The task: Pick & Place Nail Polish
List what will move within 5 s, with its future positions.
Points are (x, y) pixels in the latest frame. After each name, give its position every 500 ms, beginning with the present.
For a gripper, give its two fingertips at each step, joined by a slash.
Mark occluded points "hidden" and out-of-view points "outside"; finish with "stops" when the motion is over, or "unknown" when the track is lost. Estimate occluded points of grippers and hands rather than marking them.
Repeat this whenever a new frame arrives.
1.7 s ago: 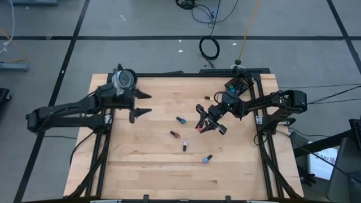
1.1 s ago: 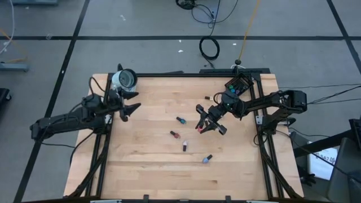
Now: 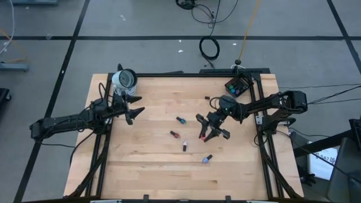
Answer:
pink nail polish bottle: (203, 136) (202, 134) (200, 132) (200, 130) (199, 127) hidden hidden (202, 126) (204, 115) (208, 116) (212, 111)
robot's right gripper: (203, 142)/(200, 139) (196, 150)/(194, 146) (196, 125)/(196, 121) (198, 111)/(199, 108) (193, 131)/(193, 127) (195, 120)/(195, 117) (197, 120)/(197, 116) (197, 128)/(197, 124) (198, 114)/(199, 110) (203, 119)/(202, 115) (208, 119)/(205, 116)

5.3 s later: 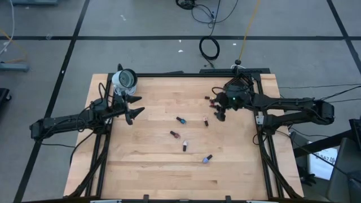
pink nail polish bottle: (214, 104) hidden hidden hidden hidden (239, 85) stops
robot's left gripper: (143, 98)/(145, 107) (143, 98)/(145, 107) (143, 98)/(145, 107) (143, 98)/(145, 107) (143, 98)/(145, 107) (143, 98)/(145, 107) (142, 96)/(144, 105) (143, 97)/(144, 105) (155, 118)/(155, 127) (174, 127)/(173, 139) (173, 128)/(172, 138)
robot's right gripper: (210, 105)/(211, 101) (232, 85)/(235, 83) (239, 83)/(243, 81) (238, 83)/(243, 81) (229, 88)/(233, 86) (211, 105)/(211, 101) (210, 135)/(207, 131) stops

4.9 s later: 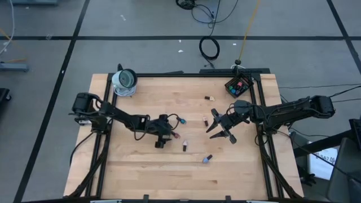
red nail polish bottle: (175, 135) (175, 135) (175, 135) (176, 135) (180, 134) (180, 133) (179, 128) (173, 123) (165, 116) (157, 126) (149, 139)
robot's left gripper: (173, 128)/(172, 139) (173, 128)/(171, 138) (174, 130)/(173, 136) (172, 134)/(172, 136) (175, 135)/(175, 140) (176, 133)/(176, 138) (174, 130)/(174, 131) (172, 122)/(173, 124) (165, 116)/(165, 117) (159, 126)/(159, 128) (148, 146)/(147, 147)
robot's right gripper: (209, 137)/(206, 132) (209, 137)/(206, 132) (209, 137)/(206, 132) (209, 137)/(206, 132) (209, 137)/(206, 132) (209, 137)/(206, 132) (209, 137)/(206, 132) (204, 126)/(203, 121) stops

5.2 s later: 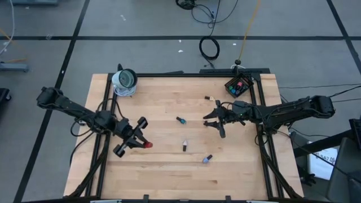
red nail polish bottle: (146, 145) (155, 155) hidden hidden hidden (172, 112) (174, 114) (177, 116) (181, 117) stops
robot's left gripper: (148, 146)/(147, 147) (156, 159)/(155, 161) (158, 147)/(158, 148) (154, 123)/(154, 125) (166, 107)/(166, 108) (171, 110)/(171, 111) (172, 114)/(172, 115) (175, 114)/(175, 115) (180, 116)/(180, 117) stops
robot's right gripper: (203, 123)/(203, 118) (203, 123)/(203, 118) (203, 123)/(203, 118) (203, 121)/(203, 117) (193, 115)/(193, 111) (188, 114)/(188, 108) (182, 117)/(181, 110) (178, 122)/(177, 114) stops

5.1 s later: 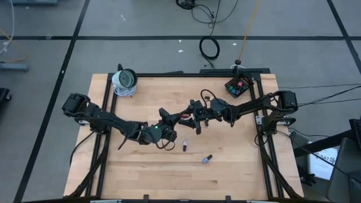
robot's left gripper: (181, 115)/(181, 116) (180, 116)/(180, 117) (181, 117)/(181, 118) (181, 117)/(181, 118) (178, 113)/(182, 122) (167, 114)/(170, 129) (156, 110)/(157, 124) (152, 105)/(155, 117) stops
robot's right gripper: (178, 122)/(177, 115) (178, 122)/(177, 115) (178, 121)/(177, 117) (178, 119)/(177, 118) (178, 119)/(178, 117) (181, 109)/(182, 107) (202, 100)/(203, 98) (226, 91)/(228, 90) (238, 85)/(240, 85) (238, 83)/(241, 82) (228, 84)/(232, 82)

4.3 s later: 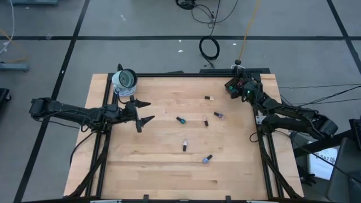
teal nail polish bottle: (181, 120) (181, 120) (181, 120) (181, 120) (181, 120) (181, 120) (181, 120) (181, 120) (182, 122) (183, 119) (183, 112)
robot's left gripper: (152, 104)/(155, 116) (152, 104)/(155, 116) (152, 104)/(155, 115) (154, 105)/(157, 115) (169, 109)/(170, 122) (180, 113)/(181, 125) (179, 114)/(180, 125) (178, 119)/(178, 127) (178, 124)/(178, 126) (178, 123)/(178, 124) (181, 111)/(181, 112)
robot's right gripper: (239, 83)/(241, 83) (236, 83)/(240, 81) (219, 90)/(220, 87) (216, 109)/(215, 104) (216, 109)/(215, 104) (216, 109)/(215, 104) (216, 108)/(215, 104) (216, 108)/(215, 104) (216, 108)/(215, 104) (216, 108)/(215, 103) (213, 103)/(213, 99)

